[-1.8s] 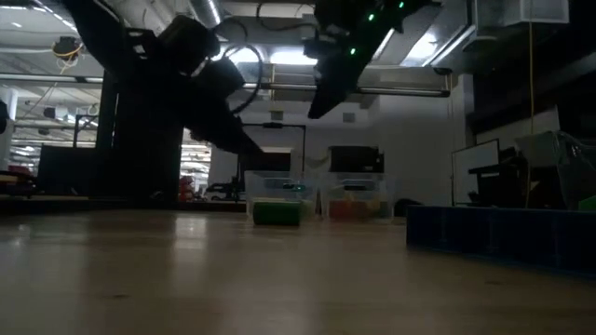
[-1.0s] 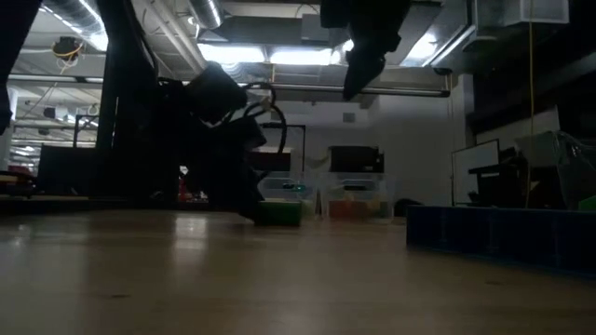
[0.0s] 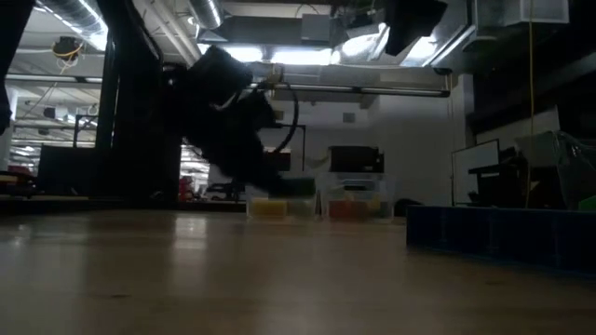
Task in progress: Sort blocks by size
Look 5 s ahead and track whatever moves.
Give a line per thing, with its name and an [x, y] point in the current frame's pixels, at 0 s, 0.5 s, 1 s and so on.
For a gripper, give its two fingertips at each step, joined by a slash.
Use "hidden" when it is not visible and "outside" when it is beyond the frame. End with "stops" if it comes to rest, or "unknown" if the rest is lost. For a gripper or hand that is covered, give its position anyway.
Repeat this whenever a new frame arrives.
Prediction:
green cylinder block: [292, 188] [287, 174] [282, 160] [297, 207] stops
large blue studded block: [505, 238] [505, 238] [505, 238] [505, 238] [505, 238] [507, 238] [512, 238] [519, 235] [508, 235] [508, 235] [500, 237]
robot's left gripper: [290, 196]/[288, 195] [303, 136]/[306, 137] [280, 156]/[284, 159] [277, 161]/[284, 163] [284, 159]/[289, 162] [279, 168]/[284, 171] [277, 171]/[281, 174] [285, 168]/[287, 170] [312, 144]/[306, 150] [335, 131]/[324, 138] [334, 139]/[323, 148]
robot's right gripper: [393, 13]/[386, 45] [408, 33]/[407, 62] [418, 83]/[416, 101] [407, 103]/[420, 117] [430, 164]/[442, 167] [498, 206]/[490, 200] [515, 221]/[510, 211] [498, 210]/[496, 202] [459, 139]/[456, 134] [482, 139]/[477, 131] [524, 204]/[513, 196]

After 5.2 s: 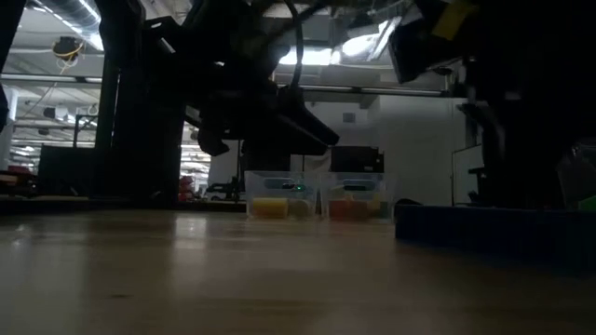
large blue studded block: [495, 237] [416, 236] [361, 228] [345, 226] [346, 213] [352, 191] [359, 173] [363, 170] [368, 167] [371, 165] [374, 170]
robot's left gripper: [334, 140]/[323, 149] [332, 135]/[316, 144] [310, 175]/[291, 186] [300, 191]/[277, 207] [310, 202]/[287, 225] [313, 202]/[310, 206] [329, 182]/[329, 182] [339, 169]/[339, 169] [329, 181]/[329, 181] stops
robot's right gripper: [507, 210]/[497, 202] [412, 204]/[408, 199] [355, 201]/[352, 196] [342, 201]/[338, 197] [335, 200]/[331, 196] [342, 192]/[338, 188] [378, 121]/[373, 120] [377, 51]/[378, 52] [377, 60]/[379, 62] [373, 79]/[381, 81] [403, 116]/[408, 112]

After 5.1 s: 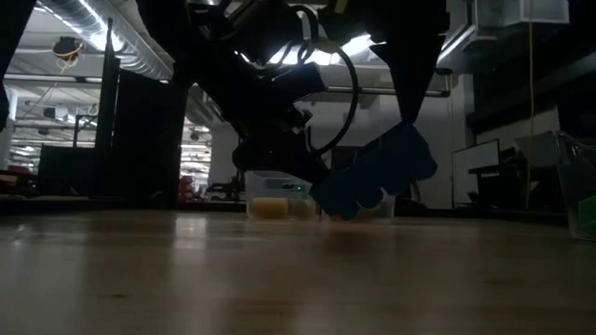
large blue studded block: [374, 171] [374, 169] [372, 170] [369, 173] [370, 182] [372, 184] [375, 184] [376, 185] [381, 181] [392, 171] [398, 172]
robot's left gripper: [329, 181]/[329, 181] [329, 181]/[329, 181] [328, 183]/[328, 183] [326, 185]/[325, 185] [325, 185]/[325, 186] [327, 184]/[326, 184] [331, 180]/[331, 180] [332, 179]/[331, 180] [333, 175]/[330, 181] [321, 151]/[317, 156] [272, 176]/[266, 181]
robot's right gripper: [404, 116]/[408, 112] [414, 114]/[417, 113] [395, 110]/[403, 111] [379, 116]/[389, 114] [396, 141]/[403, 135] [397, 146]/[402, 142] [399, 146]/[403, 143] [403, 145]/[404, 145] [408, 142]/[408, 142] [419, 126]/[419, 126] [424, 123]/[424, 123]

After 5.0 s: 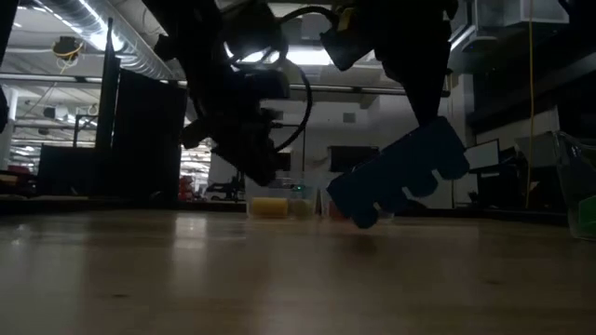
large blue studded block: [398, 172] [411, 105] [421, 52] hidden hidden hidden hidden hidden hidden hidden hidden
robot's left gripper: [272, 176]/[266, 181] [256, 174]/[251, 177] [202, 123]/[199, 124] [154, 82]/[151, 78] [144, 71]/[141, 65] [162, 98]/[160, 92] stops
robot's right gripper: [424, 123]/[424, 123] [423, 79]/[423, 79] [480, 7]/[480, 7] outside outside outside outside outside outside outside [486, 20]/[491, 29]

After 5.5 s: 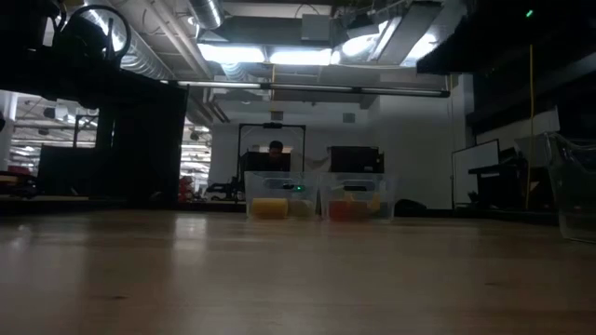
robot's right gripper: [417, 56]/[418, 61] [434, 83]/[431, 90] [452, 108]/[446, 114] [460, 121]/[453, 127] [462, 124]/[454, 130] [462, 126]/[454, 131] [462, 121]/[454, 127] [465, 95]/[457, 103] [466, 88]/[458, 97] stops

